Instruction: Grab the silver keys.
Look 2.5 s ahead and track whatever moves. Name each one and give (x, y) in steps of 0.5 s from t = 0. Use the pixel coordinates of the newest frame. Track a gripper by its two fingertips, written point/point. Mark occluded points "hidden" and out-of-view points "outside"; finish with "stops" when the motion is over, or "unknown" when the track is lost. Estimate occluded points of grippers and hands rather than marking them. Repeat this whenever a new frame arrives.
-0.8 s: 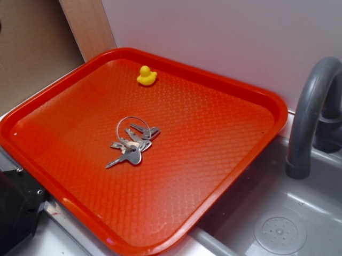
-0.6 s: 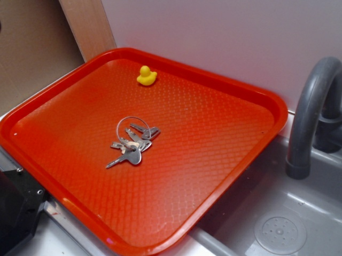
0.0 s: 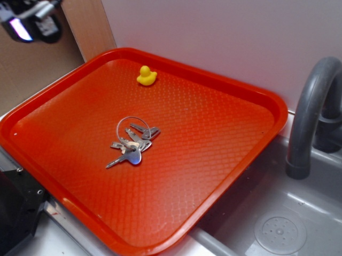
silver keys on ring: (134, 142) (134, 142) (134, 142) (134, 142) (134, 143) (123, 112)
robot's right gripper: (34, 39)/(53, 39) (76, 70)/(101, 75) (94, 110)/(118, 121) (119, 133)/(145, 141) (133, 136)/(145, 141) (120, 97)/(127, 100)

